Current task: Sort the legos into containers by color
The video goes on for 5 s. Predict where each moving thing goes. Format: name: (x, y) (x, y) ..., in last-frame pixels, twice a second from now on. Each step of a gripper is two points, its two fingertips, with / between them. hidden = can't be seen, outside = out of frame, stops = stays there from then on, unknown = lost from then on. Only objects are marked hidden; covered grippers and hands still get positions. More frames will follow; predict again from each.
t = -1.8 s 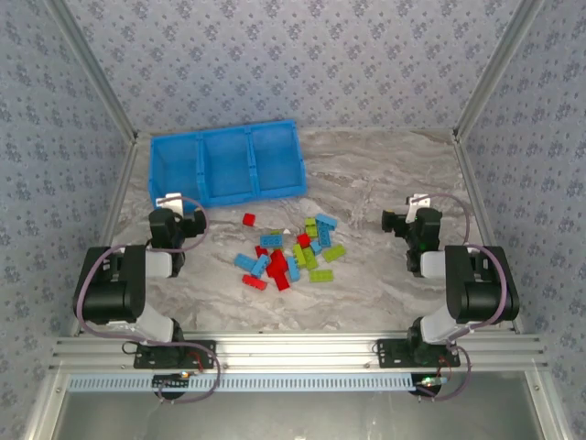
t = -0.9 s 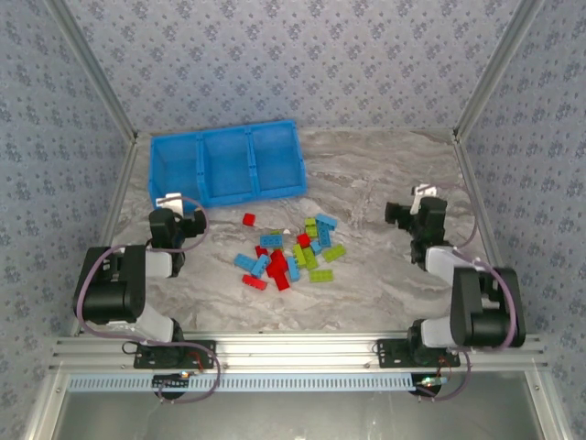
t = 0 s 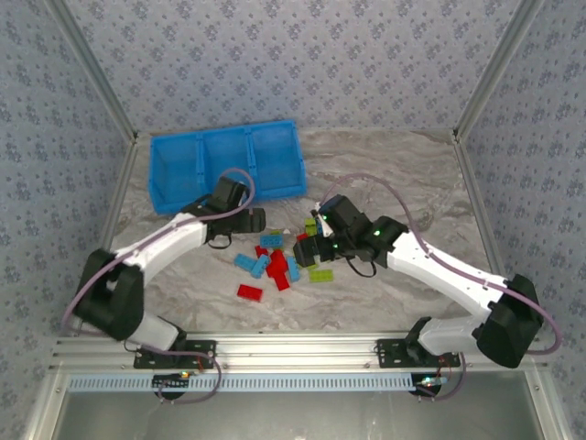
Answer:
long blue brick: hidden hidden hidden hidden (324, 236) (324, 236) hidden hidden hidden (287, 165) hidden
robot's left gripper: (227, 220)/(258, 219) (234, 221)/(252, 220) (247, 223)/(255, 223) (189, 187)/(198, 184) (170, 194)/(189, 184) (203, 179)/(227, 174) (248, 235)/(269, 259) (242, 244)/(259, 278) (237, 240)/(255, 274) (201, 216)/(234, 233) (203, 217)/(236, 234)
robot's right gripper: (300, 252)/(331, 244) (299, 256)/(330, 247) (300, 254)/(333, 246) (309, 241)/(343, 234) (314, 242)/(349, 237) (335, 235)/(370, 234) (325, 240)/(348, 241) (319, 237)/(332, 238) (325, 221)/(334, 222) (280, 168)/(288, 166) (270, 170)/(283, 167)

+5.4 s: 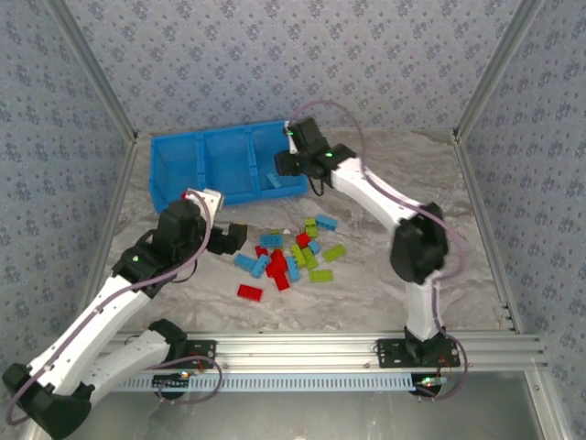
small green brick: (310, 223) hidden hidden hidden hidden hidden hidden hidden (232, 186) hidden (241, 187)
robot's left gripper: (208, 215)/(241, 225) (257, 224)/(290, 227) (297, 219)/(319, 220) (304, 218)/(317, 219) (302, 222)/(319, 223) (301, 223)/(316, 225) (303, 222)/(312, 223) (251, 164)/(260, 164) (220, 174)/(235, 171) (249, 166)/(267, 168) (254, 245)/(262, 276)
robot's right gripper: (281, 162)/(296, 159) (343, 224)/(366, 217) (356, 247)/(383, 244) (357, 247)/(385, 243) (357, 246)/(386, 243) (358, 248)/(387, 245) (352, 253)/(380, 249) (349, 249)/(377, 246) (350, 251)/(378, 248) (342, 244)/(372, 242) (328, 234)/(350, 231)

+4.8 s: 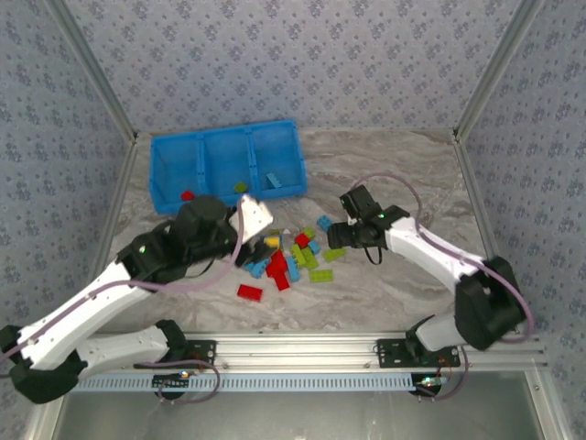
long blue brick: (327, 225) hidden (309, 204) (301, 192) (293, 181) (285, 169) stops
robot's left gripper: (263, 217)/(276, 238) (253, 254)/(258, 294) (253, 244)/(262, 283) (247, 227)/(263, 264) (245, 225)/(262, 261) (231, 202)/(262, 224) (247, 233)/(279, 232) (258, 240)/(286, 239) (262, 238)/(281, 238) (272, 168)/(292, 169) (274, 168)/(294, 170)
robot's right gripper: (335, 239)/(360, 237) (325, 229)/(340, 227) (311, 213)/(317, 211) (273, 173)/(280, 171) (273, 170)/(288, 166) (310, 177)/(334, 170) (327, 264)/(355, 253) (329, 260)/(360, 250) (331, 259)/(362, 250) (332, 258)/(364, 248) (339, 258)/(371, 250)

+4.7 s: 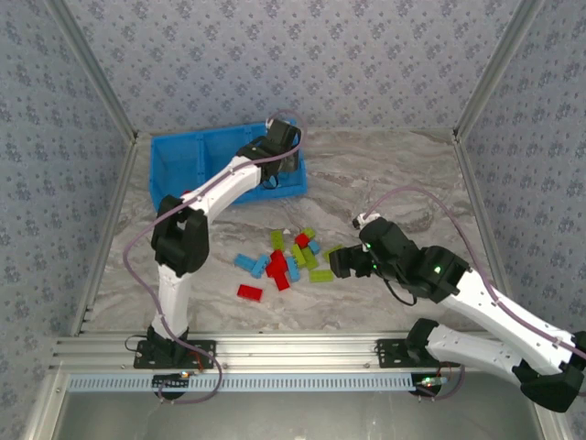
long blue brick: hidden hidden hidden hidden (297, 206) hidden (288, 175) stops
small red brick: hidden hidden (283, 226) (293, 221) (306, 218) (327, 226) (340, 231) (325, 222) hidden hidden hidden
robot's left gripper: (271, 156)/(290, 157) (271, 182)/(291, 182) (278, 215)/(294, 206) (288, 209)/(300, 196) (291, 208)/(302, 193) (278, 155)/(294, 144) (268, 157)/(289, 148) (252, 147)/(280, 141) (171, 205)/(203, 196) (134, 234)/(163, 217) (118, 253)/(149, 234)
robot's right gripper: (335, 256)/(367, 248) (338, 258)/(371, 250) (304, 256)/(331, 254) (293, 226)/(307, 225) (298, 221)/(302, 221) (321, 233)/(326, 232) (336, 239)/(341, 238) (331, 233)/(336, 232) (273, 211)/(279, 210) (200, 213)/(205, 210) (183, 197)/(187, 193)

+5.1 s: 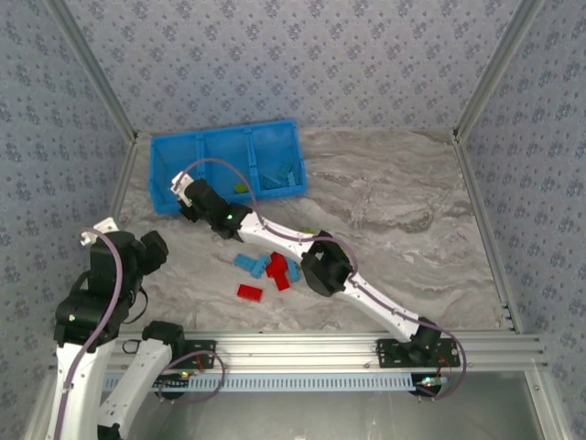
long red brick: (249, 292) (249, 292) (249, 292) (250, 292) (251, 292) hidden hidden hidden (177, 176) stops
robot's left gripper: (121, 255)/(152, 238) (127, 261)/(158, 244) (159, 256)/(187, 241) (231, 285)/(264, 283) (242, 287)/(264, 288) (241, 269)/(260, 269) (165, 188)/(182, 179) (157, 160)/(180, 146) (190, 176)/(222, 180) (210, 250)/(231, 281) (211, 258)/(228, 294)
robot's right gripper: (183, 195)/(188, 191) (175, 179)/(191, 166) (210, 187)/(230, 171) (297, 237)/(327, 216) (314, 249)/(345, 232) (317, 246)/(350, 231) (322, 243)/(355, 230) (328, 249)/(362, 238) (285, 260)/(313, 242) (239, 257)/(258, 240) (237, 263)/(246, 252)

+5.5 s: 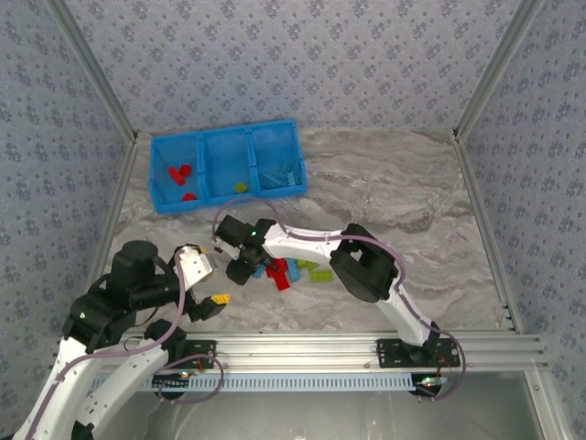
long blue brick: hidden (248, 239) (275, 154) hidden hidden (277, 151) stops
long green brick: hidden (277, 240) (277, 240) (277, 240) (277, 240) (277, 240) hidden hidden (230, 183) stops
robot's left gripper: (211, 258)/(228, 293) (216, 260)/(232, 298) (206, 228)/(236, 240) (210, 237)/(239, 234) (246, 237)/(278, 233) (266, 242)/(287, 239) (270, 238)/(278, 237) (219, 169)/(227, 166) (220, 170)/(236, 166) (259, 191)/(276, 192) (292, 239)/(307, 247)
robot's right gripper: (238, 276)/(249, 262) (248, 247)/(255, 241) (273, 161)/(281, 158) (266, 160)/(281, 155) (302, 201)/(328, 188) (329, 253)/(360, 241) (327, 252)/(358, 240) (326, 250)/(357, 238) (326, 252)/(358, 241) (330, 244)/(363, 239) (336, 243)/(370, 240)

